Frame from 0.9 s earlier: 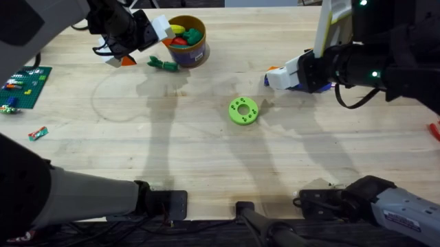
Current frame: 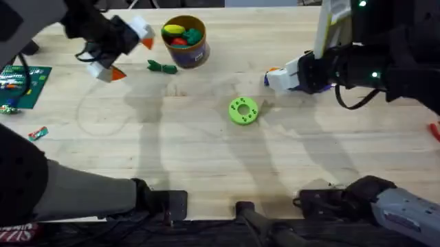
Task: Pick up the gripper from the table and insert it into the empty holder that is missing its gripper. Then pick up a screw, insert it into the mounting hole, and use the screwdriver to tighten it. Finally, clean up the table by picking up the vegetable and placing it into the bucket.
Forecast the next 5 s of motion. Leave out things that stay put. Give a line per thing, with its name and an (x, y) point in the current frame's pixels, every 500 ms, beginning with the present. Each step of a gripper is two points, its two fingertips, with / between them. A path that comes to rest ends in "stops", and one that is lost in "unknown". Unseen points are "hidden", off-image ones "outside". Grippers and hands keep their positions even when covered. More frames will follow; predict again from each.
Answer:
green toy asparagus: (162, 67) (162, 67) (162, 69) (160, 70) (161, 35) (190, 28) stops
left gripper: (151, 49)/(126, 75) (159, 52)/(144, 79) (164, 61)/(156, 74) (163, 64)/(156, 73) (163, 26)/(155, 34) (196, 22)/(183, 31) (203, 22)/(168, 37) (193, 23)/(154, 31) (183, 24)/(140, 26) (179, 25)/(134, 24) (177, 34)/(131, 32)
right gripper: (269, 68)/(307, 51) (269, 68)/(307, 51) (269, 68)/(307, 51) (269, 68)/(307, 51) (269, 68)/(307, 51) (269, 68)/(307, 51) (270, 67)/(308, 50) (277, 64)/(316, 47) (285, 62)/(324, 43) (287, 60)/(327, 42) (294, 63)/(334, 46)

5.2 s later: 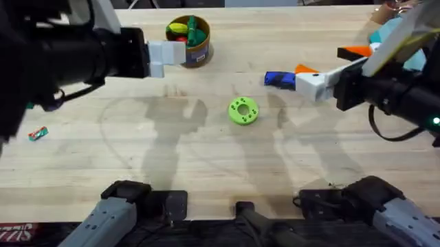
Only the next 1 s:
left gripper: (176, 40)/(129, 38) (172, 53)/(126, 51) (167, 62)/(123, 60)
right gripper: (298, 64)/(338, 49) (309, 69)/(348, 57) (316, 74)/(355, 64)

